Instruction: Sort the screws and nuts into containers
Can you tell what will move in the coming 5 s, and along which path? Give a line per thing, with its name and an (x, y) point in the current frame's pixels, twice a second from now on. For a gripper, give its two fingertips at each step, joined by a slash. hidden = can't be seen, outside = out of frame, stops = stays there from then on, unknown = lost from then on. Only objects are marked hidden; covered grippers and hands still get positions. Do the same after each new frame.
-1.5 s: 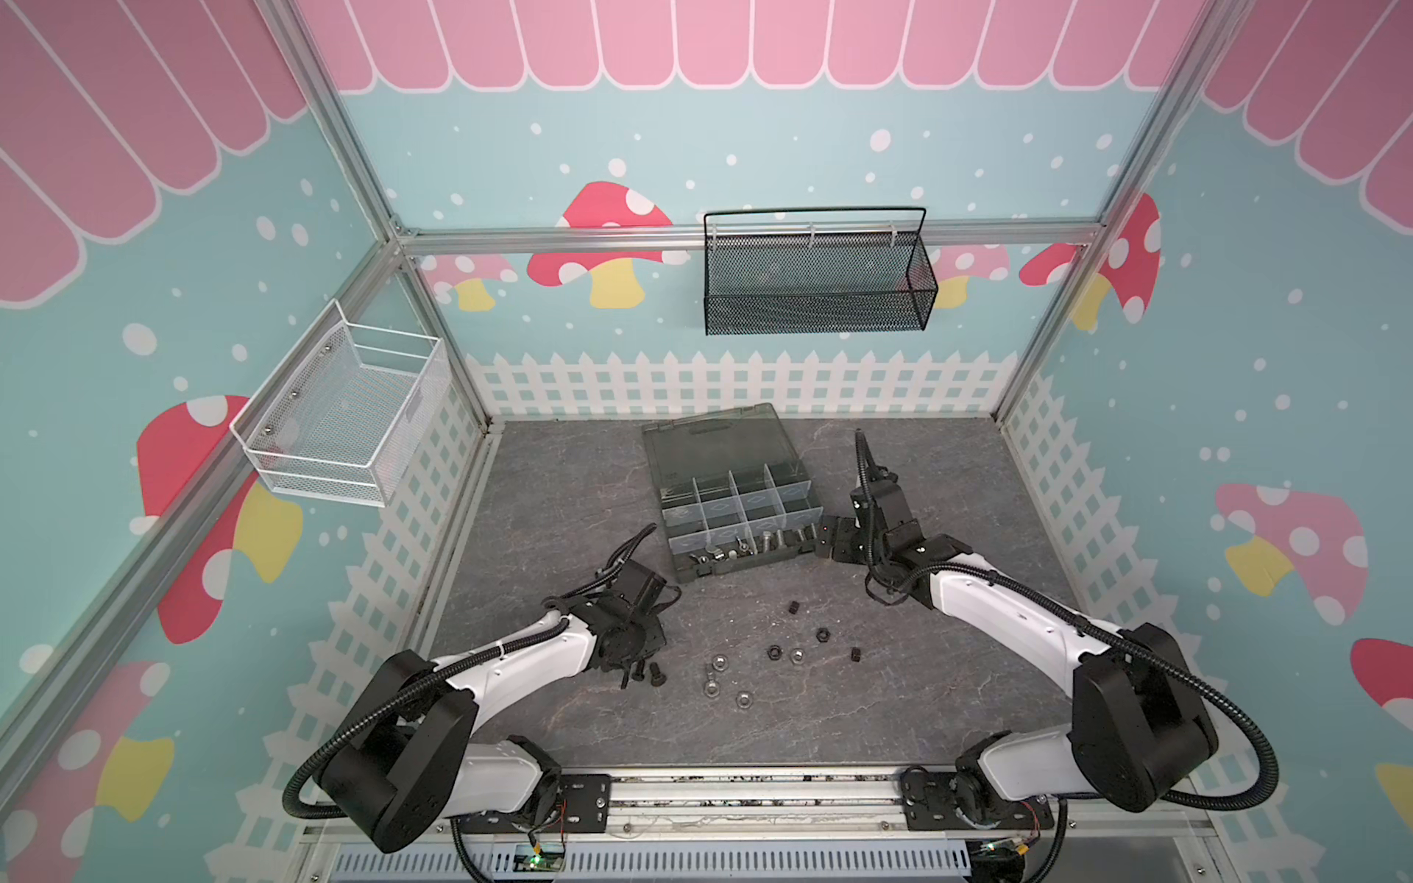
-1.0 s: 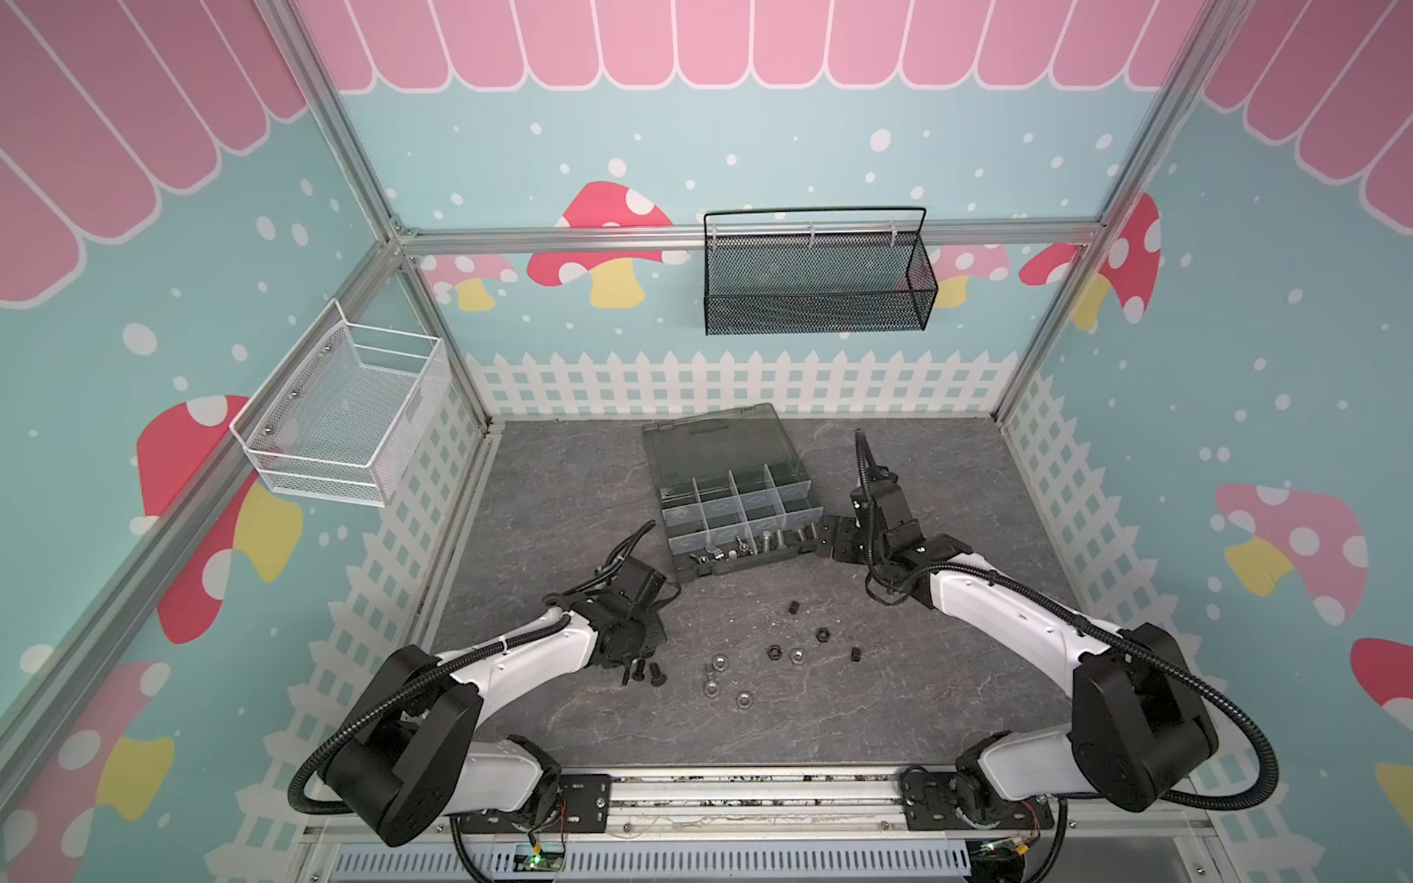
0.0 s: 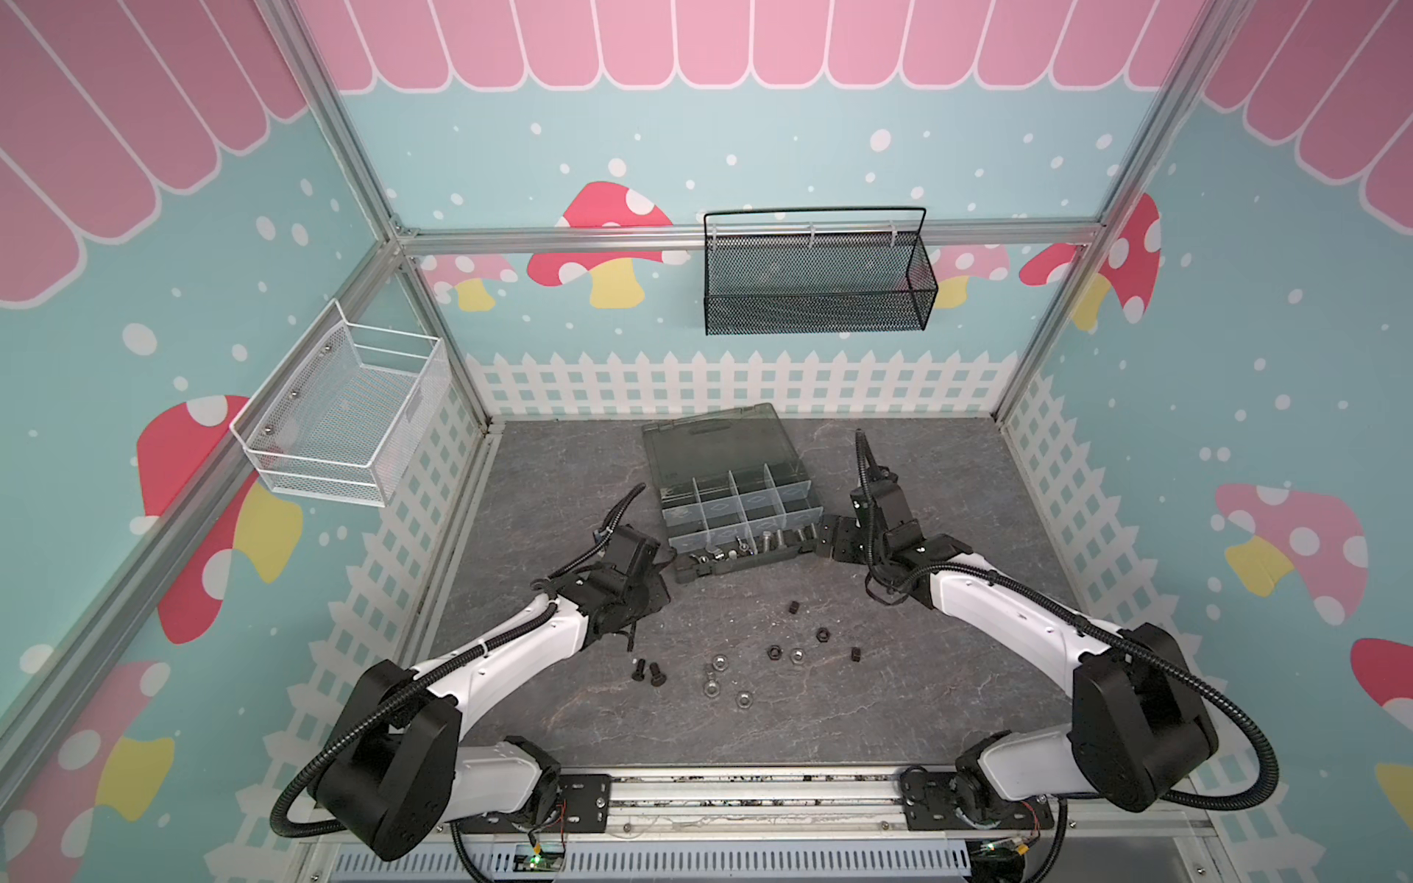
robot's left gripper: (650, 592)/(653, 590) (674, 512)/(677, 511) (680, 509)/(683, 508) (678, 510)/(687, 506) (666, 510)/(682, 504) (639, 588)/(659, 581) (623, 655)/(642, 648) (625, 669)/(643, 665) stops

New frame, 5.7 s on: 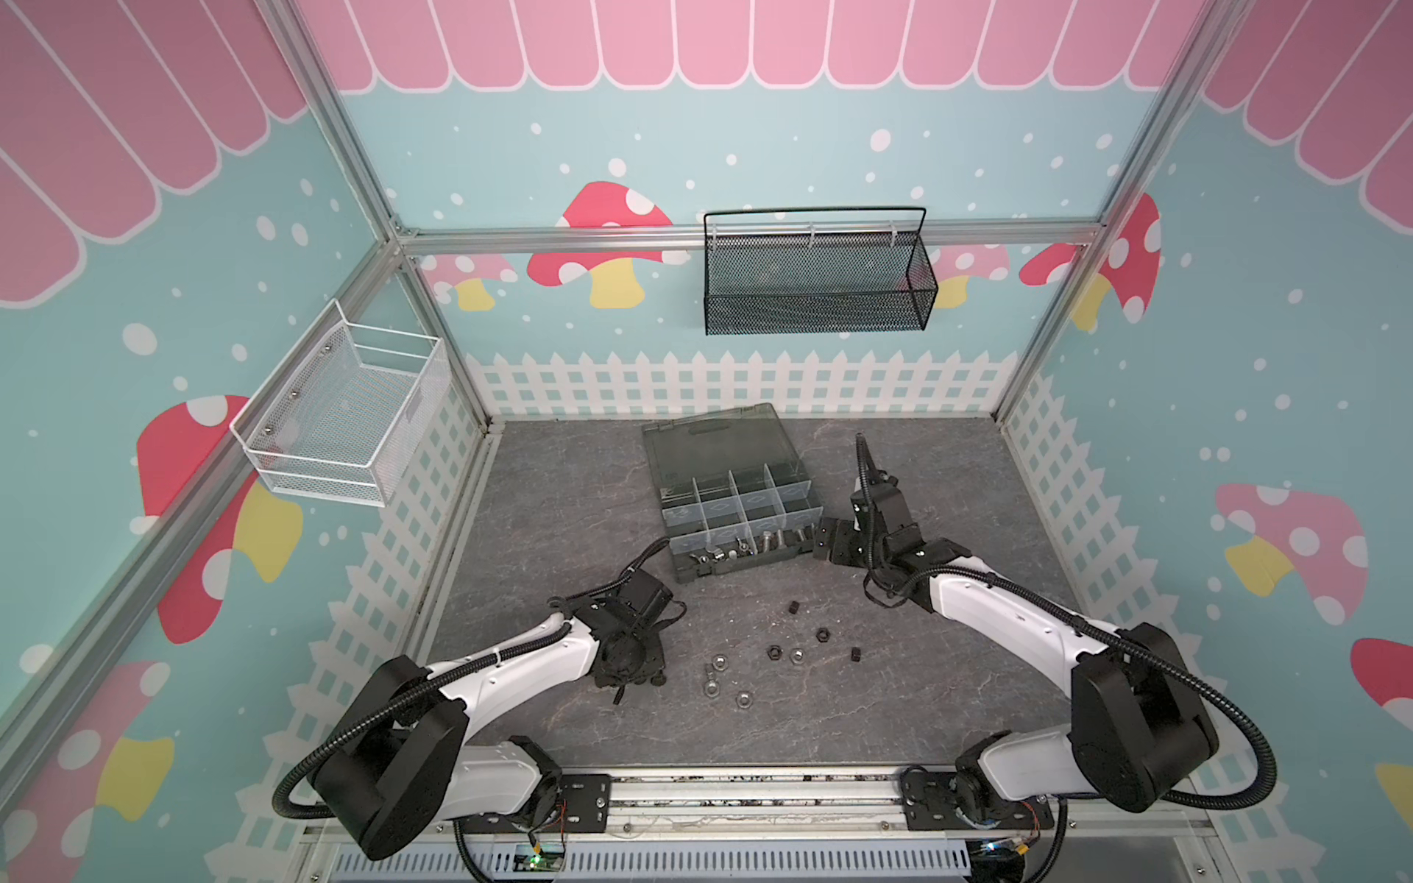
robot's left gripper: (634, 669)/(650, 664) (637, 666)/(643, 664) (637, 651)/(640, 650) (655, 548)/(657, 547) (682, 502)/(685, 501) (682, 506)/(693, 503) (672, 508)/(688, 504) (646, 582)/(669, 576) (644, 643)/(667, 637) (653, 661)/(669, 658) (652, 663)/(663, 661)

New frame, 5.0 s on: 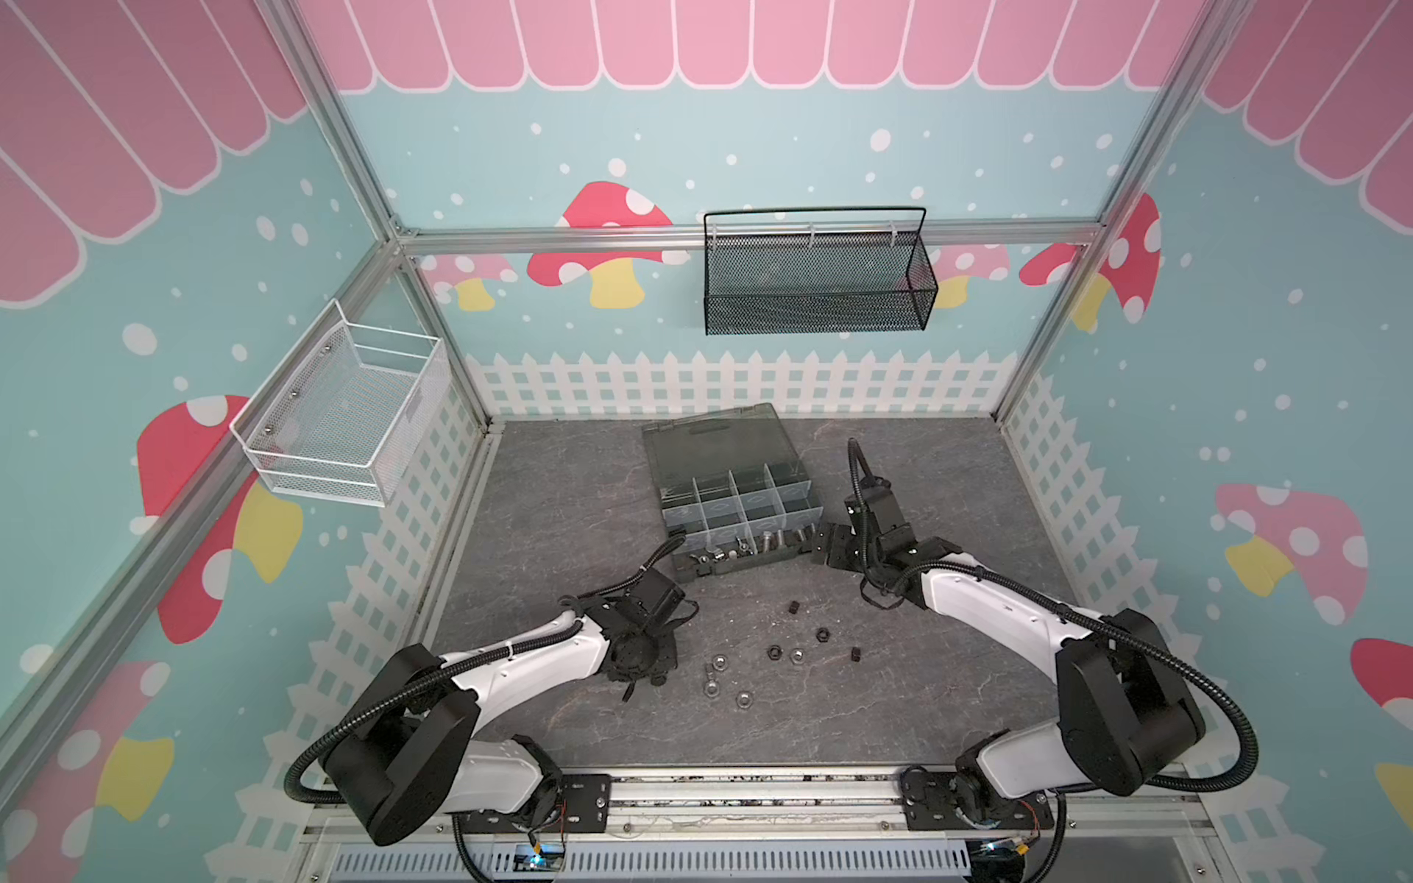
black bolt: (658, 673) (658, 673) (656, 675) hidden hidden hidden hidden hidden hidden hidden (687, 523)
robot's left gripper: (652, 663)/(663, 661) (650, 667)/(663, 665) (653, 667)/(658, 666) (655, 641)/(660, 641) (659, 544)/(663, 543) (678, 515)/(682, 515) (684, 512)/(687, 511) (684, 514)/(694, 512) (668, 505)/(695, 500) (623, 544)/(672, 526) (596, 571)/(642, 548)
robot's right gripper: (815, 538)/(865, 546) (815, 540)/(866, 548) (816, 540)/(866, 548) (816, 540)/(866, 548) (816, 539)/(867, 547) (817, 535)/(868, 544) (817, 534)/(868, 543) (822, 548)/(873, 555) (827, 563)/(869, 568) (807, 599)/(843, 599) (784, 600)/(809, 599)

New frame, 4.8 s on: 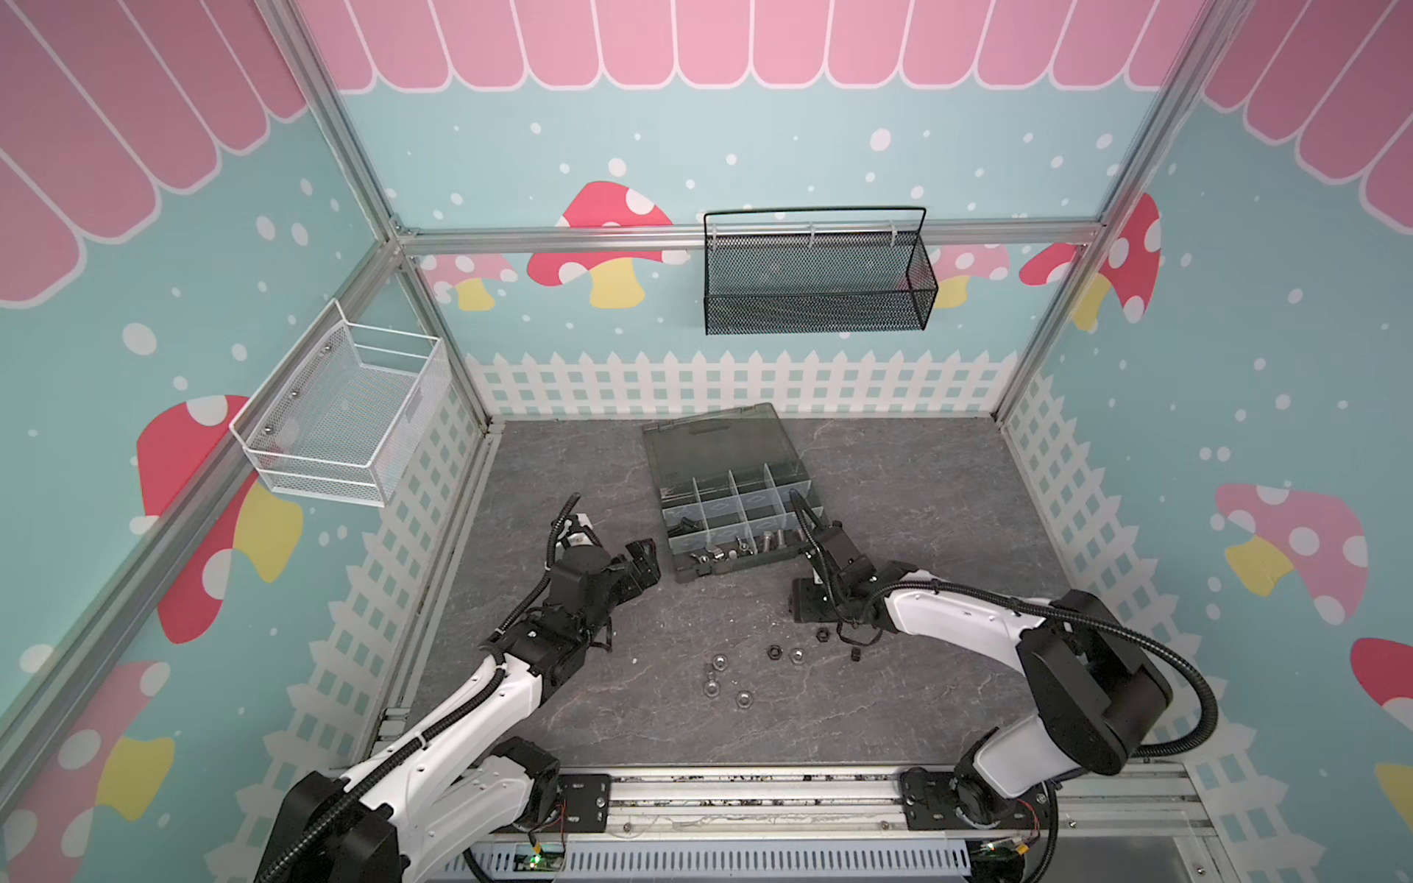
black nut: (793, 607) hidden hidden hidden hidden hidden hidden hidden (762, 510) stops
robot's right gripper: (791, 603)/(820, 602) (782, 602)/(806, 601) (786, 606)/(804, 603) (793, 608)/(799, 607) (776, 568)/(782, 567) (752, 511)/(758, 509) (760, 497)/(765, 496) (754, 503)/(772, 498) (776, 509)/(798, 504) (822, 596)/(845, 593) (816, 629)/(838, 626)

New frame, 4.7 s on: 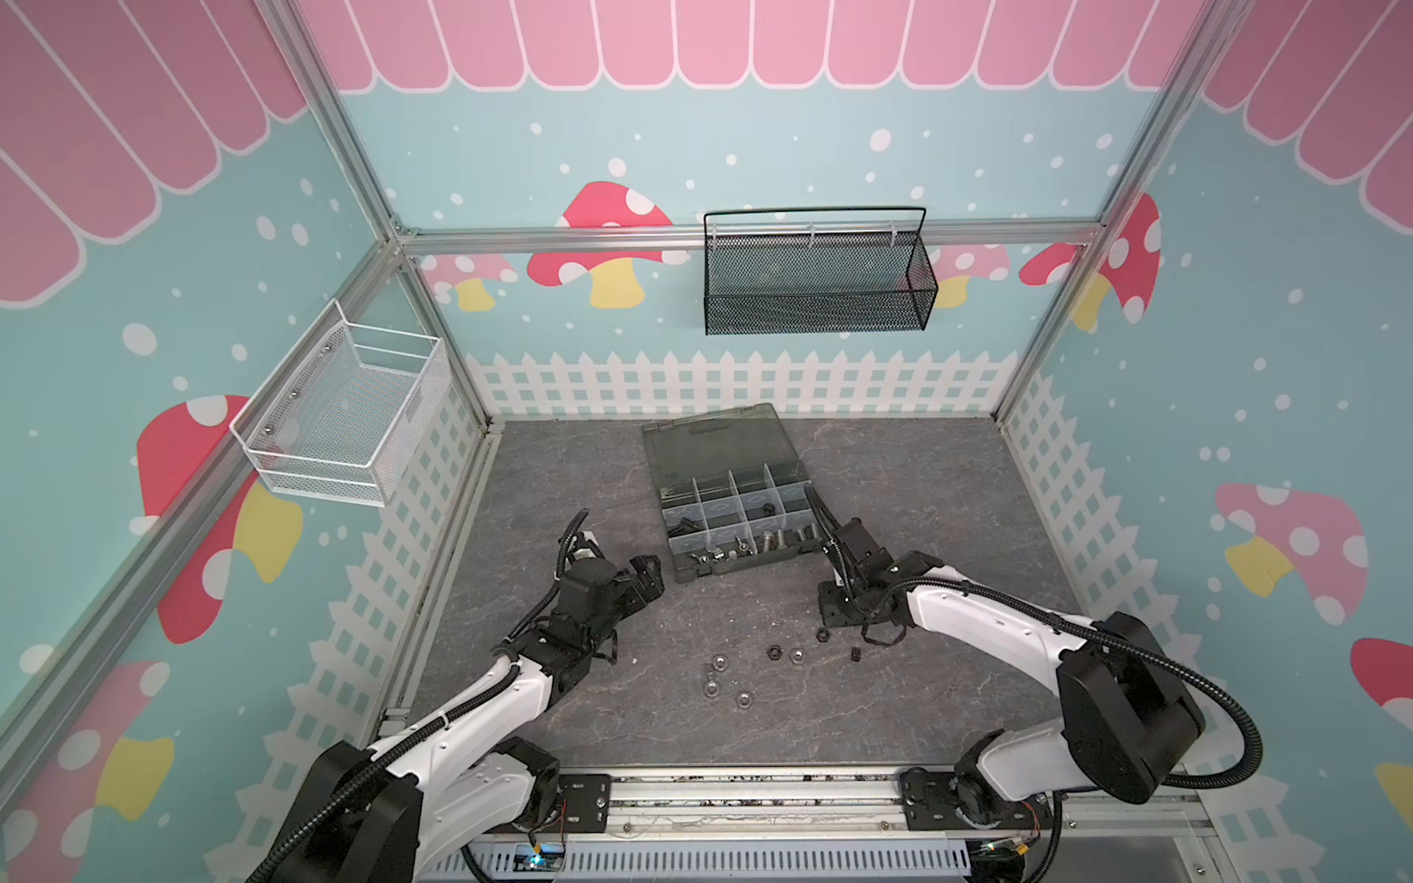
robot's right gripper: (822, 610)/(845, 608) (815, 633)/(838, 630) (813, 639)/(833, 636) (816, 635)/(827, 633) (809, 624)/(819, 622) (773, 534)/(783, 532) (756, 500)/(765, 497) (753, 502)/(770, 497) (757, 501)/(776, 496) (783, 550)/(804, 543) (771, 630)/(791, 619)

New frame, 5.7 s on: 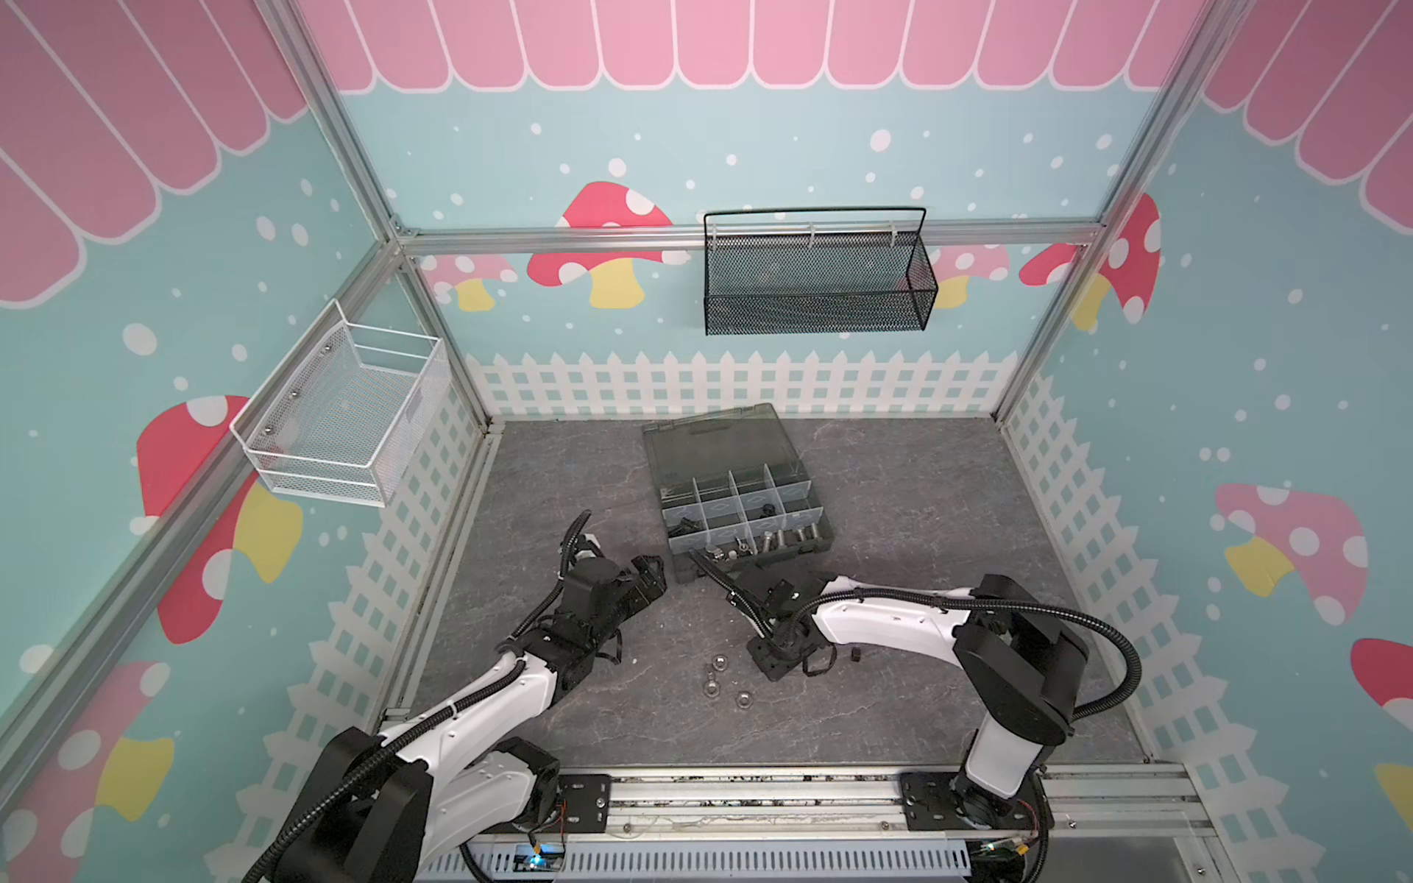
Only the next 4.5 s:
robot's right gripper: (766, 666)/(784, 651) (770, 660)/(782, 651) (770, 657)/(779, 650) (776, 612)/(785, 607) (782, 509)/(791, 506) (764, 503)/(773, 501) (757, 501)/(776, 495) (765, 502)/(795, 494) (806, 557)/(857, 548) (835, 615)/(886, 610)

